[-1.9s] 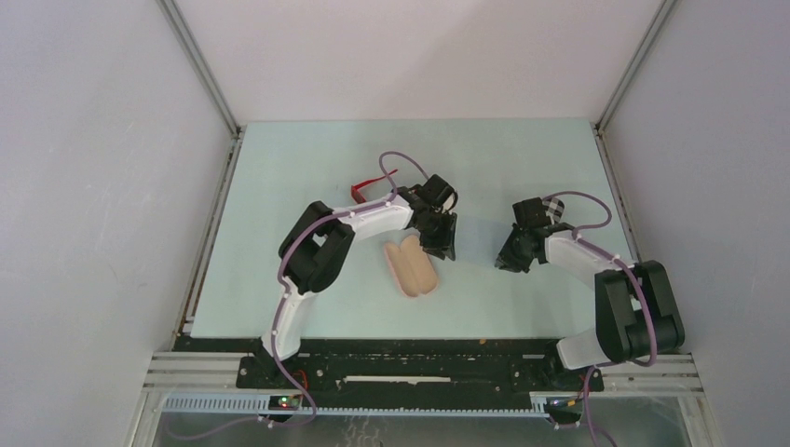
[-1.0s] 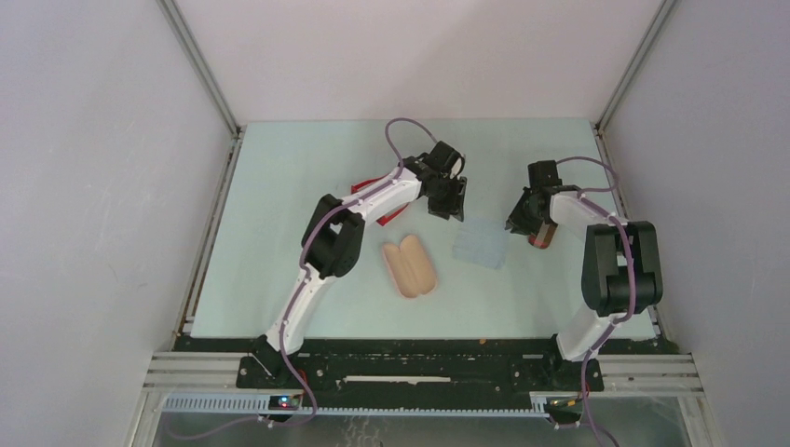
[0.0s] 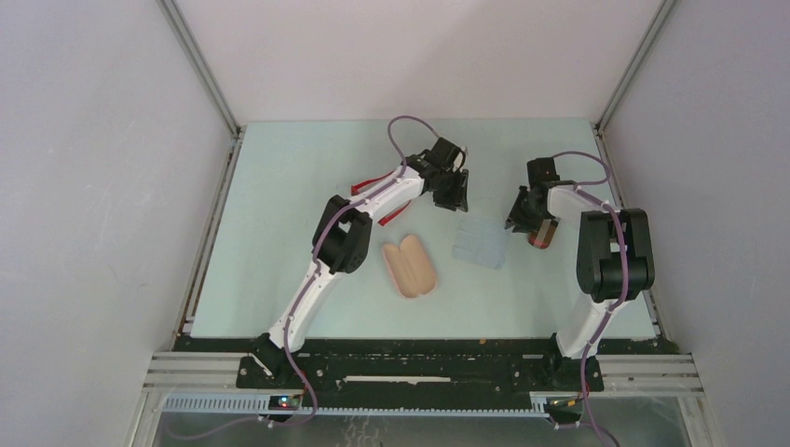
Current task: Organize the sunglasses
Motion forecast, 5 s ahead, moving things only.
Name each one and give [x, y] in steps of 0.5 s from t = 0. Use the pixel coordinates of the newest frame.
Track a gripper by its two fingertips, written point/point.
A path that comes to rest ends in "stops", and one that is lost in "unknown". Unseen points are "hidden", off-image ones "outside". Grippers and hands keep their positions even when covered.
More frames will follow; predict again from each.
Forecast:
robot's left gripper: [457, 210]/[467, 210] [466, 215]/[473, 216] [468, 219]/[470, 219] [469, 219]/[469, 219] [469, 220]/[469, 220] [469, 220]/[469, 220] [469, 220]/[469, 220] [469, 218]/[469, 218] [463, 228]/[463, 228] [462, 240]/[462, 240] [459, 244]/[459, 244]
robot's right gripper: [509, 227]/[514, 229] [511, 227]/[516, 229] [510, 227]/[515, 229] [512, 226]/[512, 226] [507, 225]/[513, 227] [506, 227]/[507, 227] [507, 226]/[507, 226] [508, 230]/[508, 230] [507, 238]/[507, 238] [507, 252]/[507, 252] [504, 257]/[504, 257]

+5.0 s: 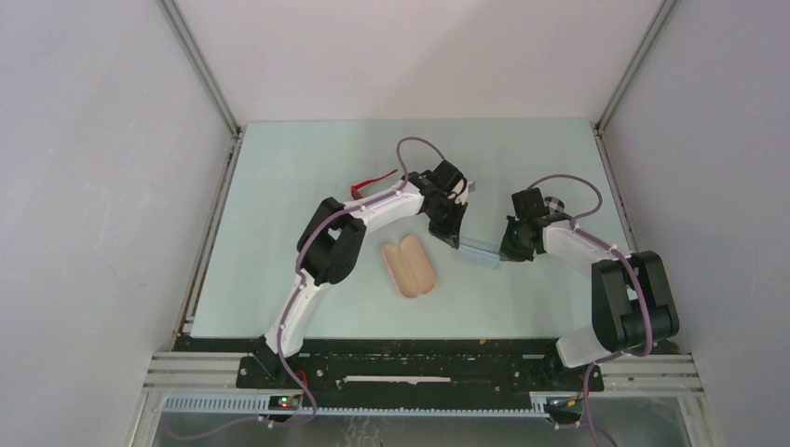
robot's left gripper: [457, 246]/[457, 246] [453, 247]/[458, 248] [447, 248]/[452, 250] [468, 230]/[472, 230] [465, 243]/[469, 243] [464, 244]/[468, 243] [464, 244]/[468, 244] [464, 244]/[468, 243] [464, 244]/[468, 243] [459, 243]/[466, 243] [438, 228]/[448, 229]
robot's right gripper: [503, 257]/[503, 257] [500, 258]/[500, 258] [500, 260]/[505, 262] [490, 253]/[490, 253] [478, 251]/[478, 251] [467, 258]/[467, 258] [469, 251]/[469, 251] [465, 254]/[465, 254] [461, 261]/[461, 261] [463, 256]/[463, 256] [501, 258]/[506, 261]

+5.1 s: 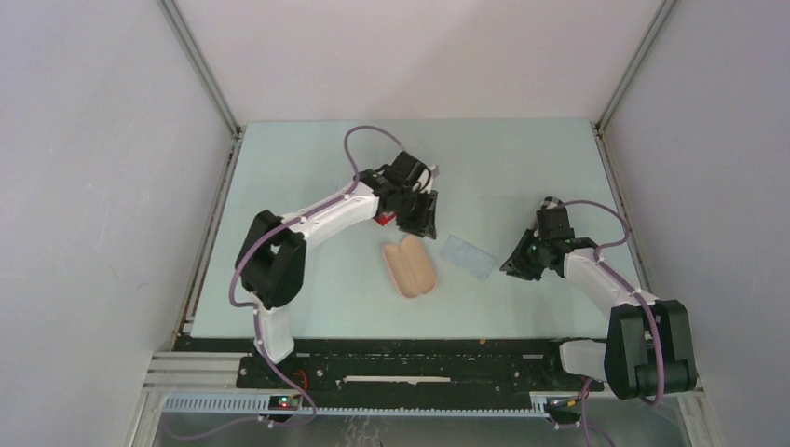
pink glasses case: [410, 265] [410, 266] [411, 267] [412, 267] [417, 265] [419, 260] stops
robot's left gripper: [424, 235]/[434, 236] [378, 250]/[390, 251] [386, 253]/[387, 253] [386, 258]/[386, 258] [390, 255]/[390, 255] [380, 255]/[386, 251] [435, 231]/[445, 230] [471, 240]/[480, 242] [458, 245]/[467, 246] [450, 248]/[459, 248] [453, 251]/[463, 252]
robot's right gripper: [502, 268]/[506, 271] [500, 270]/[505, 273] [501, 271]/[505, 274] [502, 270]/[506, 272] [502, 268]/[506, 270] [499, 264]/[508, 270] [491, 262]/[498, 268] [501, 260]/[508, 266] [485, 265]/[491, 270] [484, 267]/[484, 267] [503, 280]/[505, 281]

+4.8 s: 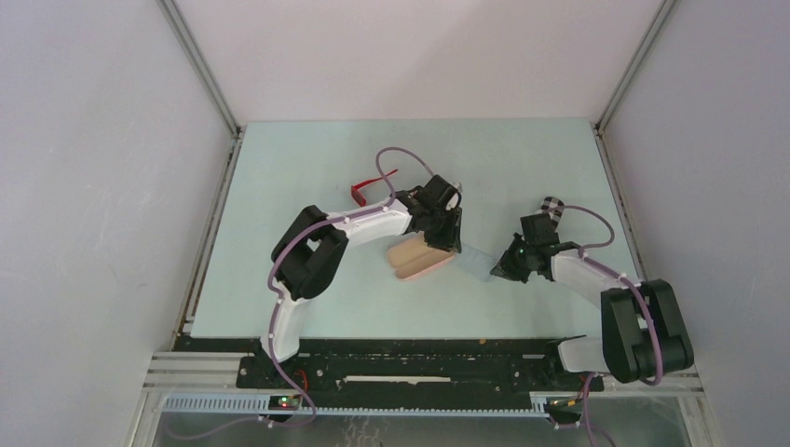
light blue cleaning cloth: [474, 261] [483, 268] [485, 270] [485, 270] [485, 270] [485, 270] [487, 270] [487, 270] [486, 270] [486, 271] [486, 264]
robot's left gripper: [451, 250]/[460, 250] [457, 251]/[469, 253] [466, 246]/[480, 251] [464, 253]/[477, 258] [464, 260]/[474, 263] [464, 262]/[472, 264] [466, 264]/[469, 265] [466, 265]/[466, 265] [467, 265]/[467, 265] [469, 267]/[469, 267] [476, 250]/[476, 250]
robot's right gripper: [493, 272]/[493, 272] [509, 279]/[516, 285] [512, 278]/[519, 284] [512, 278]/[519, 284] [511, 278]/[518, 284] [507, 280]/[511, 283] [507, 275]/[513, 280] [506, 279]/[512, 284] [506, 276]/[511, 280] [509, 279]/[509, 279] [505, 268]/[505, 268]

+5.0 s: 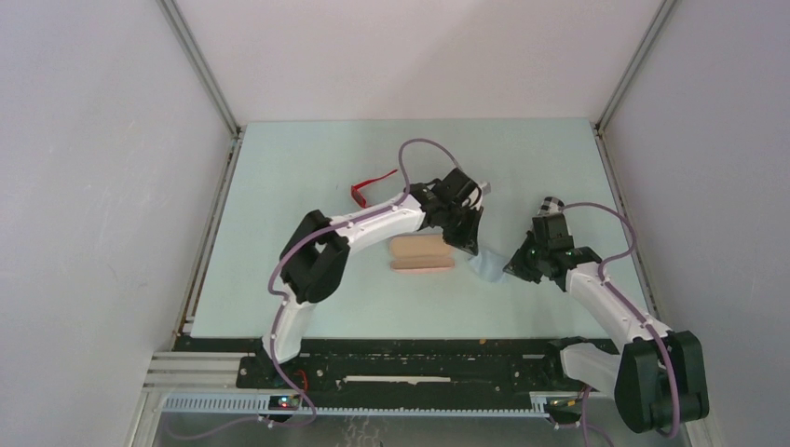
light blue cleaning cloth: [488, 264] [453, 249] [424, 257] [420, 259] stops
robot's left gripper: [476, 252]/[476, 252] [437, 239]/[437, 239] [402, 256]/[402, 256] [397, 255]/[397, 255] [397, 267]/[397, 267] [399, 271]/[399, 271] [399, 272]/[399, 272] [400, 274]/[400, 274] [392, 271]/[397, 271] [386, 265]/[393, 266] [377, 242]/[388, 243]
robot's right gripper: [505, 269]/[505, 269] [475, 247]/[475, 247] [443, 255]/[443, 255] [443, 258]/[443, 258] [444, 265]/[444, 265] [444, 266]/[444, 266] [445, 265]/[445, 265] [446, 265]/[446, 265] [446, 265]/[448, 265] [445, 264]/[454, 263] [444, 251]/[457, 251]

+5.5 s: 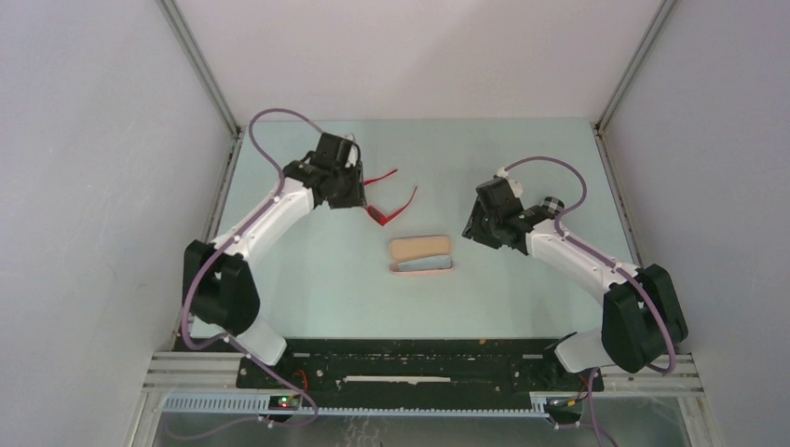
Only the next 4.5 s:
light blue cleaning cloth: [423, 263] [423, 263] [423, 263] [423, 263] [423, 263] [423, 263] [430, 261] [452, 254] [459, 251] [459, 251]
pink glasses case: [421, 254] [421, 254] [421, 254] [421, 254] [421, 254] [420, 254] [426, 252] [450, 244] [457, 241] [457, 241]
red sunglasses: [380, 199] [380, 199] [380, 199] [380, 201] [377, 208] [374, 213] [373, 214] [373, 215] [372, 216] [370, 222]
robot's left gripper: [352, 204]/[364, 203] [360, 156]/[372, 157] [356, 170]/[371, 172] [361, 188]/[370, 188] [355, 205]/[360, 205] [344, 223]/[350, 222] [343, 221]/[349, 221] [345, 221]/[352, 221] [347, 230]/[355, 229] [347, 233]/[357, 232]
robot's right gripper: [464, 234]/[477, 239] [458, 238]/[470, 243] [457, 243]/[469, 248] [453, 246]/[464, 251] [446, 249]/[457, 252] [448, 264]/[455, 266] [453, 266]/[453, 266] [484, 258]/[484, 258] [486, 250]/[494, 253] [479, 239]/[486, 241]

